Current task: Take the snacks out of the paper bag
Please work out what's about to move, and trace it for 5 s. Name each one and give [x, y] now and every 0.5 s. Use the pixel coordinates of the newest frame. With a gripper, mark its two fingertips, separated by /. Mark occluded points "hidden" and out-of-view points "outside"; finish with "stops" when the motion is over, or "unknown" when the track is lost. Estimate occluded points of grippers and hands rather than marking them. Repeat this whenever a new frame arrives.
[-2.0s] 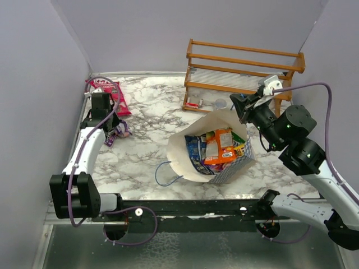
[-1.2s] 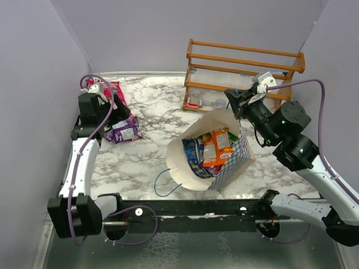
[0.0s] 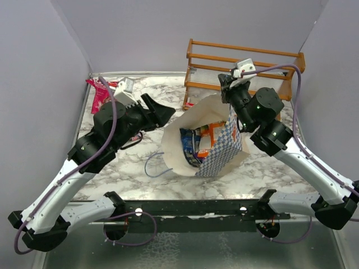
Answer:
blue checkered paper bag: [205, 140] [208, 133] [209, 134] [210, 135] [213, 135] [214, 135] [214, 136] [212, 136] [209, 136] [207, 136] [205, 139]
blue snack bag: [191, 147] [194, 139] [192, 144] [195, 141] [201, 135] [204, 132] [202, 134] [194, 142] [192, 145] [193, 146] [190, 151]
orange Fox's candy bag: [211, 140] [213, 135] [210, 136] [211, 135] [214, 134] [217, 134] [217, 136] [214, 139] [212, 140] [212, 140] [208, 141]
green Fox's candy bag: hidden hidden [223, 129] [223, 129] hidden hidden hidden [227, 135] [227, 135] [227, 136] [219, 134]
robot's left gripper: [164, 113]/[175, 110] [185, 131]/[194, 131] [187, 133]/[196, 133] [176, 141]/[186, 138] [181, 138]/[191, 136] [191, 133]/[193, 133] [196, 130]/[196, 130] [195, 121]/[195, 121] [194, 136]/[206, 136] [188, 140]/[204, 139] [183, 140]/[199, 139]
robot's right gripper: [220, 74]/[221, 73] [226, 72]/[227, 72] [222, 74]/[223, 74] [220, 76]/[221, 76] [218, 77]/[218, 77] [217, 79]/[218, 78] [224, 81]/[225, 80] [223, 84]/[224, 84] [223, 83]/[224, 83] [220, 89]/[221, 89] [207, 81]/[208, 80]

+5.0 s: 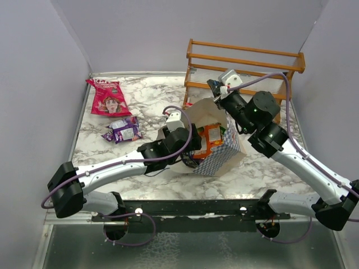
blue checkered paper bag: [205, 139] [196, 133] [194, 132] [192, 132] [191, 132] [195, 133] [200, 133] [202, 133] [204, 132] [204, 131] [207, 132]
blue snack bag: [190, 151] [185, 147] [181, 146] hidden hidden [185, 141] [184, 136] [187, 129] [193, 120] [185, 98] [164, 78]
orange Fox's candy bag: [208, 141] [199, 134] [196, 134] [195, 133] [196, 132] [200, 135] [202, 137] [200, 137] [199, 138] [201, 138] [207, 140]
yellow M&M's packet: hidden [213, 131] [214, 130] hidden hidden [220, 141] [221, 141] [221, 140] [221, 138] [223, 139] hidden
green Fox's candy bag: [219, 133] [208, 125] [207, 125] hidden hidden [217, 132] [217, 133] [217, 134] [215, 134] [217, 135] [223, 139]
robot's left gripper: [184, 139]/[200, 138] [182, 140]/[197, 138] [168, 145]/[184, 139] [162, 140]/[177, 133] [169, 139]/[184, 134] [182, 135]/[185, 135] [185, 126]/[185, 126] [184, 124]/[184, 124] [187, 109]/[188, 109] [183, 89]/[183, 89] [152, 63]/[152, 63]
robot's right gripper: [207, 80]/[208, 80] [196, 76]/[196, 75] [196, 81]/[197, 80] [196, 82]/[196, 81] [194, 84]/[194, 84] [197, 88]/[197, 87] [207, 86]/[208, 86] [210, 88]/[211, 87] [215, 87]/[216, 86] [224, 87]/[225, 87] [233, 91]/[234, 91]

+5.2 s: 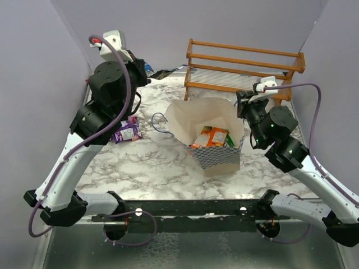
blue checkered paper bag: [209, 133] [212, 134] [209, 133] [210, 133] [211, 133] [212, 132] [211, 134] [207, 140] [205, 144] [206, 145] [205, 148]
blue snack bag: [154, 72] [120, 95] [124, 123] [124, 125] [124, 127] stops
orange Fox's candy bag: [211, 141] [220, 142] [217, 140] [216, 137] [215, 134] [214, 132] [212, 134] [210, 138] stops
purple Fox's candy bag: hidden hidden hidden hidden hidden [222, 142] [222, 143] [220, 146] [219, 147] [217, 147] [216, 148]
green Fox's candy bag: [225, 141] hidden hidden hidden hidden [235, 125] [231, 125] hidden hidden hidden hidden
robot's left gripper: [141, 60]/[141, 60] [117, 87]/[117, 87] [120, 112]/[120, 112] [118, 117]/[124, 115] [110, 102]/[129, 95] [151, 105]/[163, 103] [174, 117]/[185, 120] [174, 127]/[184, 133] [189, 147]/[195, 151] [196, 150]/[200, 154] [201, 150]/[210, 160]
robot's right gripper: [237, 90]/[238, 90] [241, 90]/[242, 90] [235, 79]/[236, 78] [235, 62]/[235, 62] [209, 97]/[209, 97] [211, 96]/[211, 96] [211, 95]/[211, 94] [182, 112]/[182, 111] [184, 104]/[184, 104] [190, 100]/[191, 99] [194, 98]/[195, 97]

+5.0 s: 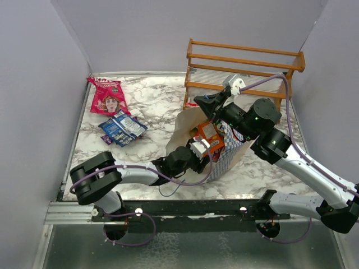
blue checkered paper bag: [205, 148] [205, 148] [206, 148] [206, 146] [202, 146] [202, 146] [206, 147] [205, 145] [217, 132] [223, 126] [224, 127]
orange Fox's candy bag: [208, 139] [208, 139] [204, 138] [198, 133] [193, 132] hidden [202, 143] [205, 126] [188, 99] [150, 79] [133, 93]
yellow M&M's packet: hidden hidden hidden hidden [210, 123] hidden [214, 145] [221, 146] hidden hidden [239, 124]
purple Fox's candy bag: [216, 148] hidden hidden [216, 142] [214, 145] [206, 153] [204, 157] [206, 156] [214, 145] [222, 139] [226, 138]
green Fox's candy bag: hidden hidden hidden hidden [206, 120] hidden [217, 138] [220, 140] hidden hidden [242, 122]
robot's left gripper: [201, 150]/[210, 160] [202, 137]/[213, 148] [205, 140]/[215, 154] [208, 136]/[213, 144] [204, 139]/[204, 139] [209, 142]/[210, 142] [198, 142]/[198, 142] [200, 120]/[200, 120] [181, 92]/[181, 92] [140, 67]/[140, 67] [120, 88]/[120, 88]
robot's right gripper: [194, 98]/[195, 97] [194, 100]/[194, 99] [194, 100]/[195, 99] [195, 102]/[195, 101] [194, 99]/[195, 98] [198, 86]/[198, 86] [212, 89]/[212, 89] [216, 85]/[217, 85] [240, 75]/[241, 74] [252, 72]/[253, 72] [249, 74]/[250, 73]

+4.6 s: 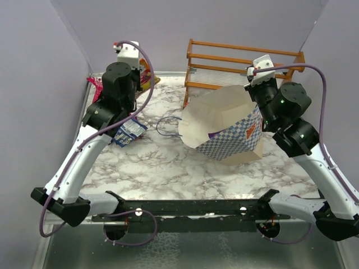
blue checkered paper bag: [223, 126] [224, 128] [218, 134] [216, 141] [216, 147] [218, 147] [217, 141] [219, 143] [221, 145] [217, 141] [217, 144]
orange Fox's candy bag: [144, 77] [132, 95] [123, 115] [135, 116] [144, 117] stops
yellow M&M's packet: hidden [239, 124] [240, 133] [235, 135] [231, 137] [233, 137] [241, 136] [239, 136] [238, 137] [242, 136] [242, 139]
purple Fox's candy bag: [223, 138] [226, 138] [223, 145] [221, 151] [221, 155] [222, 154] [224, 150] [223, 151] [223, 151] [226, 149] [225, 152]
green Fox's candy bag: hidden [242, 122] [232, 127] [223, 132] [216, 135] [218, 135] [229, 129] [226, 130] [225, 131] [231, 127] [227, 128]
robot's left gripper: [132, 70]/[132, 70] [120, 91]/[120, 91] [108, 114]/[108, 114] [109, 113]/[123, 106] [158, 94]/[172, 96] [175, 100]/[185, 109] [205, 121]/[209, 130] [223, 141]/[225, 144] [235, 148]/[238, 151] [231, 142]/[235, 145] [234, 140]/[236, 142]
robot's right gripper: [253, 72]/[254, 71] [246, 75]/[247, 74] [236, 80]/[237, 80] [222, 95]/[222, 94] [219, 96]/[220, 95] [230, 91]/[231, 90] [233, 82]/[234, 81] [235, 82]/[236, 82] [236, 84]/[236, 83] [232, 84]/[233, 83] [230, 85]/[231, 84]

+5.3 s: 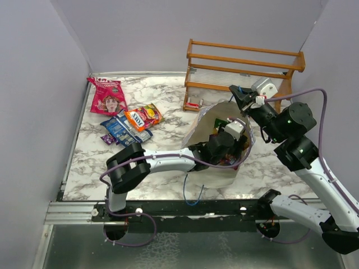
blue checkered paper bag: [218, 146] [218, 147] [218, 146] [219, 146] [220, 145] [221, 141] [222, 138] [222, 139] [221, 140] [221, 141] [220, 143]
yellow M&M's packet: [242, 140] [243, 140] [243, 140] [242, 138] [240, 140] [230, 141] [205, 122] [176, 97] [148, 93] [126, 102] [125, 106]
green Fox's candy bag: [225, 128] [223, 129] [224, 128] hidden hidden [239, 133] [241, 131] [242, 131] [241, 132] stops
robot's left gripper: [231, 134]/[242, 142] [226, 132]/[240, 140] [229, 130]/[238, 136] [235, 137]/[237, 138] [236, 138]/[236, 138] [219, 138]/[220, 139] [197, 127]/[197, 127] [157, 92]/[157, 92] [128, 84]/[128, 84] [116, 103]/[116, 103] [111, 111]/[113, 110]
robot's right gripper: [230, 86]/[231, 85] [231, 87]/[232, 87] [231, 88]/[231, 87] [232, 88]/[233, 87] [236, 86]/[237, 85] [241, 84]/[242, 83] [246, 83]/[247, 83] [249, 87]/[250, 86] [248, 88]/[249, 87] [247, 89]/[248, 88] [244, 89]/[245, 89]

